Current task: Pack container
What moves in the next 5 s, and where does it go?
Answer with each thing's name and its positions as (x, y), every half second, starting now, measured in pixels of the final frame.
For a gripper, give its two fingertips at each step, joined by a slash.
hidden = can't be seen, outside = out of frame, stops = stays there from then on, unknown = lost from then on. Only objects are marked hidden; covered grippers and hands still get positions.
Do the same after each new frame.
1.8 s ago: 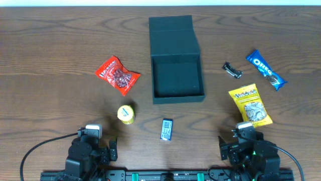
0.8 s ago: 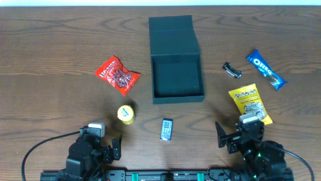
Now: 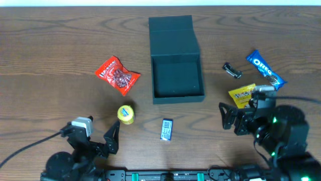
robot's left gripper: (92, 117)/(117, 122) (96, 104)/(123, 108) (98, 110)/(125, 115) (96, 118)/(123, 121) (95, 118)/(122, 121) (91, 122)/(118, 124) (87, 122)/(115, 123) stops
robot's right gripper: (221, 104)/(248, 102) (227, 119)/(257, 114) (234, 116)/(265, 113) (249, 98)/(279, 100) (244, 92)/(271, 89) (241, 99)/(265, 97) (241, 105)/(264, 104) (240, 105)/(263, 104) (239, 105)/(262, 105) (239, 107)/(261, 109) (244, 106)/(255, 107)

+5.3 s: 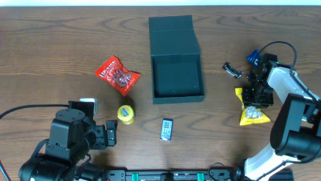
yellow candy bag: (252, 105) (253, 102) (253, 97) (237, 86) (192, 75) (188, 70) (191, 74) (189, 76) (187, 80) (184, 80) (184, 79)
robot's left gripper: (87, 121)/(115, 122) (87, 121)/(115, 122) (87, 121)/(115, 122) (87, 121)/(115, 122) (87, 121)/(115, 122) (88, 122)/(116, 122) (88, 122)/(116, 122) (88, 122)/(116, 122) (88, 122)/(116, 122) (88, 120)/(116, 121) (88, 111)/(116, 108)
robot's right gripper: (245, 106)/(254, 107) (249, 104)/(253, 105) (250, 98)/(253, 99) (232, 87)/(234, 87) (189, 73)/(190, 73) (186, 70)/(187, 70) (192, 73)/(193, 74) (187, 75)/(188, 75) (184, 78)/(191, 79) (171, 71)/(194, 73) (194, 64)/(223, 63)

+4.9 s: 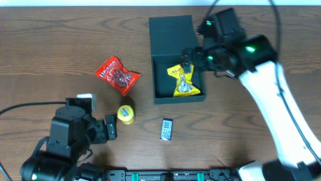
red candy bag: (117, 75) (117, 75) (117, 75) (117, 75) (117, 75) (118, 75) (118, 74) (118, 71) (126, 67) (156, 58) (167, 68)
robot's left gripper: (87, 116)/(115, 115) (105, 86)/(129, 78) (113, 74)/(128, 57) (113, 80)/(125, 62) (114, 84)/(125, 66) (115, 80)/(121, 71) (117, 77)/(120, 73) (118, 73)/(119, 72) (118, 67)/(118, 67) (159, 59)/(159, 59) (165, 71)/(166, 71)
robot's right gripper: (184, 63)/(211, 62) (215, 76)/(246, 75) (218, 80)/(249, 78) (217, 78)/(249, 75) (215, 81)/(246, 78) (215, 81)/(246, 78) (215, 81)/(246, 77) (215, 81)/(246, 77) (217, 80)/(248, 77) stops

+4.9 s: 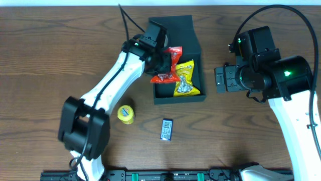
yellow candy bag: (184, 79) (188, 79) (193, 79) stops
red candy bag: (167, 65) (169, 77) (174, 80) stops
robot's left gripper: (165, 67)/(166, 67) (168, 78)/(169, 78) (174, 82)/(175, 82) (168, 83)/(176, 83) (157, 71)/(180, 71) (127, 76)/(155, 77) (112, 82)/(141, 83) stops
robot's right gripper: (218, 80)/(249, 76) (218, 80)/(249, 76) (218, 80)/(249, 76) (218, 80)/(249, 76) (218, 80)/(249, 76) (219, 81)/(250, 77) (230, 81)/(262, 78) (272, 66)/(306, 66) (258, 61)/(284, 53) (255, 70)/(277, 61) (256, 74)/(277, 68)

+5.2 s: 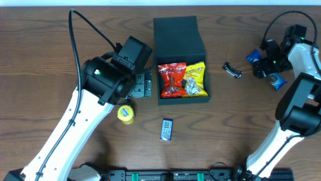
blue Oreo packet: (266, 70) (266, 70) (266, 70) (266, 70) (264, 71) (263, 71) (256, 68) (240, 58) (223, 49) (205, 64) (200, 73)
robot's right gripper: (255, 73)/(276, 67) (255, 73)/(276, 68) (252, 72)/(273, 67) (250, 74)/(271, 69) (254, 74)/(268, 71) (257, 74)/(265, 72) (259, 73)/(263, 73) (254, 62)/(258, 62) (223, 47)/(226, 47) (199, 67)/(202, 68) (196, 76)/(199, 77)

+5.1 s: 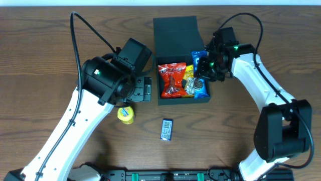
red candy bag: (173, 80) (173, 80) (173, 80) (175, 81) (177, 81) stops
blue Oreo packet: (200, 74) (202, 74) (204, 74) (204, 74) (201, 75) (201, 76) (203, 77) (203, 78) (205, 78) stops
robot's right gripper: (196, 76)/(199, 77) (201, 75)/(203, 76) (200, 75)/(203, 76) (194, 76)/(206, 79) (184, 75)/(205, 81) (187, 59)/(209, 64) (173, 74)/(195, 76) (175, 87)/(198, 88) (177, 85)/(200, 86) (183, 65)/(205, 68) (182, 58)/(203, 62)

